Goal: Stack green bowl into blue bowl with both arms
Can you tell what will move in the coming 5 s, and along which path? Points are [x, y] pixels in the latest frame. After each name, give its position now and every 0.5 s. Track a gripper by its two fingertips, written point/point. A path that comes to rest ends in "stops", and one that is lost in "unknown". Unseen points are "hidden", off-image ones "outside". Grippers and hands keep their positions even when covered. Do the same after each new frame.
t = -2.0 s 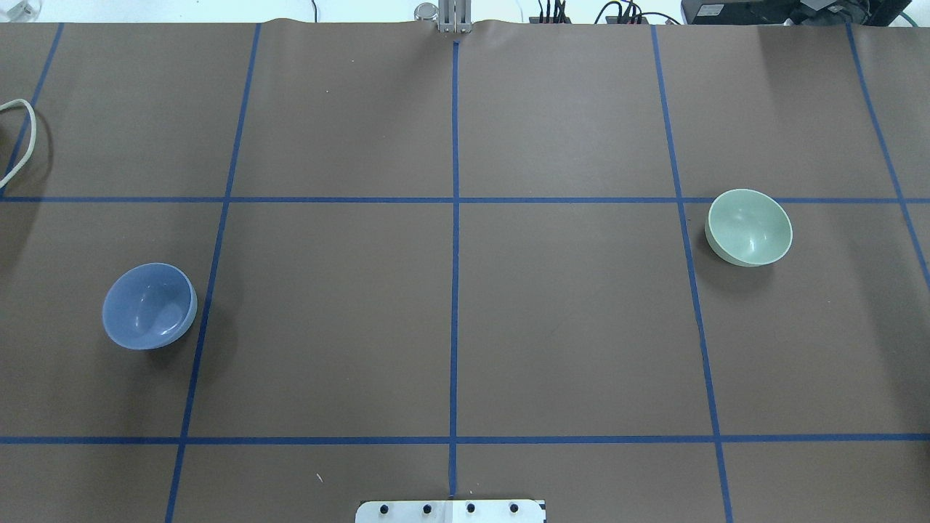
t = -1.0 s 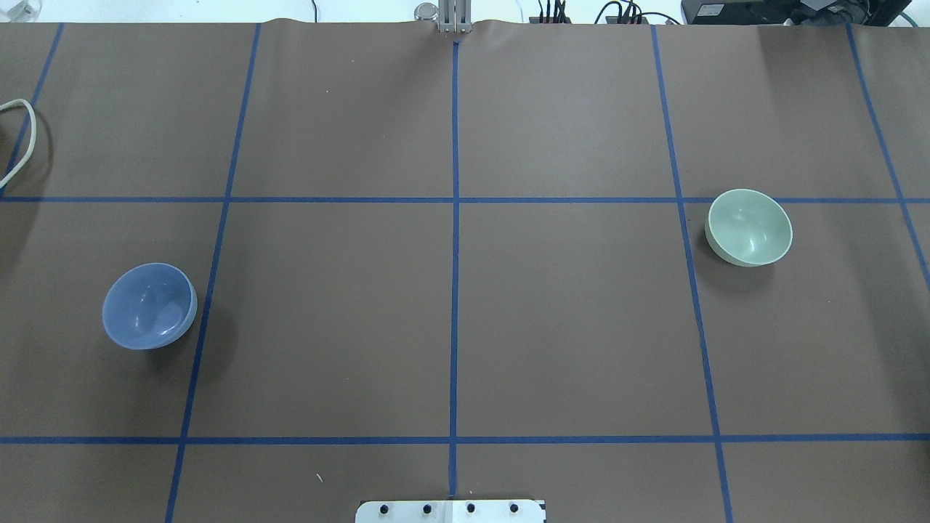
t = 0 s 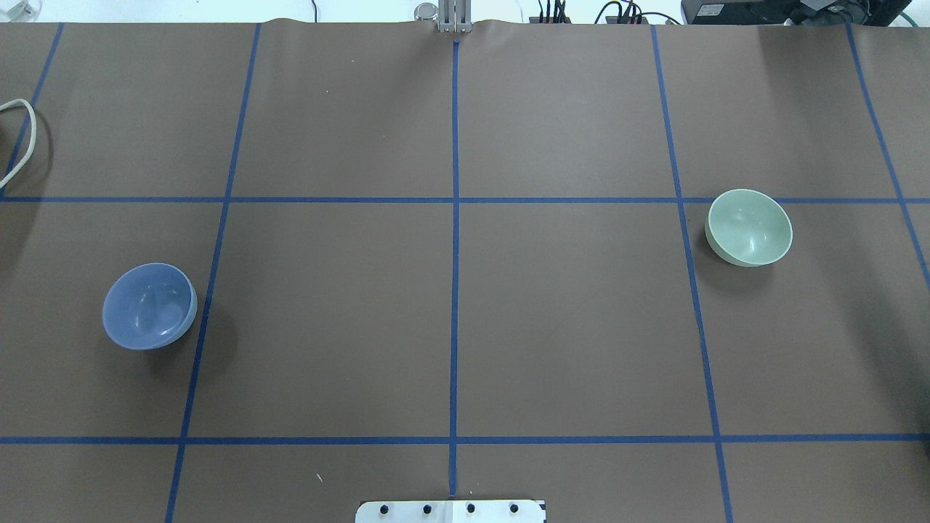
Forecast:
blue bowl: [150, 307] [150, 307] [150, 307] [157, 307] [184, 298] [250, 267] [317, 238] [389, 260] [456, 281] stops
robot's left gripper: outside outside/[7, 194] [82, 257]/[125, 265] [114, 287]/[148, 294] [134, 289]/[137, 290] [162, 272]/[164, 272] [282, 238]/[285, 238] [393, 258]/[396, 258] [413, 280]/[415, 280] [418, 284]/[420, 284] [417, 281]/[428, 281]
robot's right gripper: outside [917, 159]/outside [894, 159]/outside stops

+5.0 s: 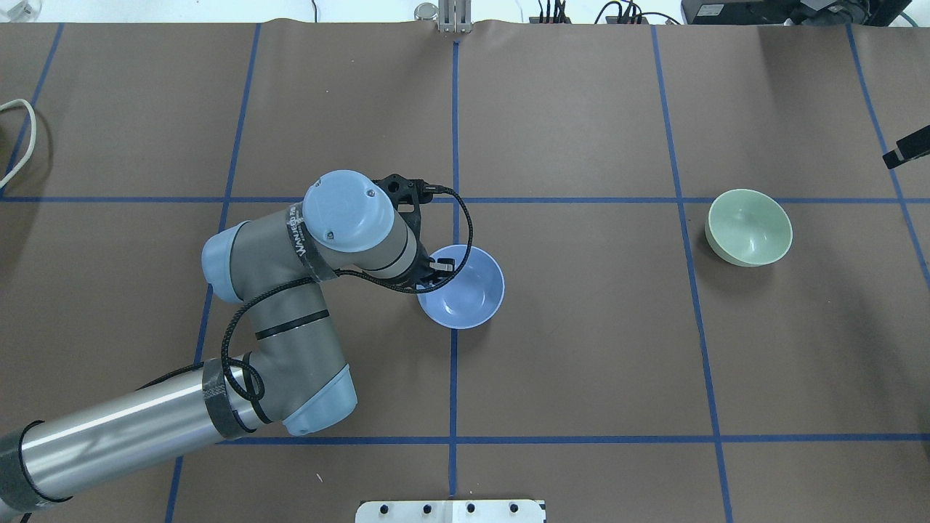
green bowl: [748, 228] [748, 228] [748, 228] [748, 228] [748, 228] [748, 228] [748, 228] [740, 228] [661, 212] [574, 194] [522, 207]
robot's left gripper: [418, 281]/[427, 282] [388, 250]/[430, 249] [215, 179]/[271, 183] outside/[16, 125] outside outside outside outside outside outside outside
robot's right gripper: [889, 161]/outside [887, 160]/outside [864, 160]/[913, 147] [822, 169]/[872, 156] [793, 183]/[842, 168] [757, 210]/[803, 194] [755, 223]/[788, 212] [764, 220]/[767, 219] [741, 194]/[743, 194] [631, 183]/[634, 183] [512, 230]/[515, 231]

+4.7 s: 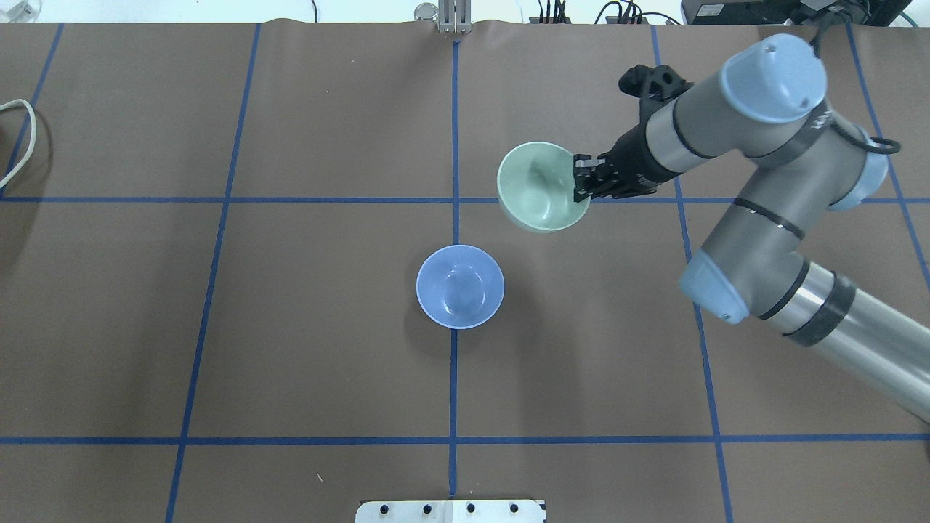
green bowl: [543, 187] [511, 218] [478, 249] [452, 276] [458, 282] stops
robot's right gripper: [581, 196]/[583, 197] [495, 249]/[498, 249] [490, 275]/[493, 275] [492, 279]/[495, 280] [495, 280]/[499, 280] [483, 274]/[513, 276] [497, 225]/[553, 231] [609, 146]/[664, 147] [780, 105]/[836, 98] outside outside

